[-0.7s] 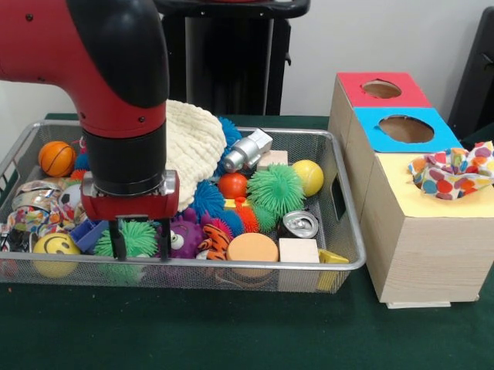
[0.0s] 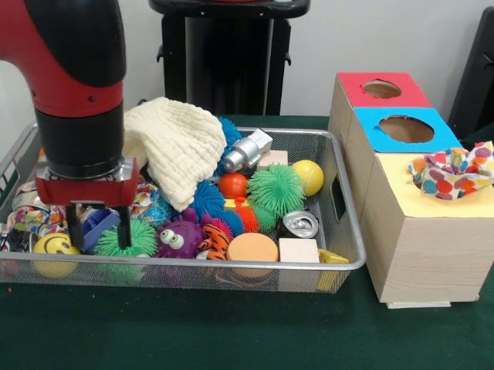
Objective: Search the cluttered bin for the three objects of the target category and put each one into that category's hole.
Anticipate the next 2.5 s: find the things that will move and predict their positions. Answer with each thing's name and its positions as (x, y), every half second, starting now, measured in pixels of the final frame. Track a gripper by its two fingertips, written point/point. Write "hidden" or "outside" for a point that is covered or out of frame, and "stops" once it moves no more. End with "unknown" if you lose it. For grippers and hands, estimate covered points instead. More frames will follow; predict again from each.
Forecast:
cream knitted hat: (168, 150) (168, 150) (168, 150) (171, 150) (173, 154) (173, 159)
gripper: (116, 249)/(81, 250) (96, 207)/(63, 206) (118, 175)/(88, 176) (137, 181)/(109, 183) (145, 197)/(118, 200) (147, 213)/(121, 216)

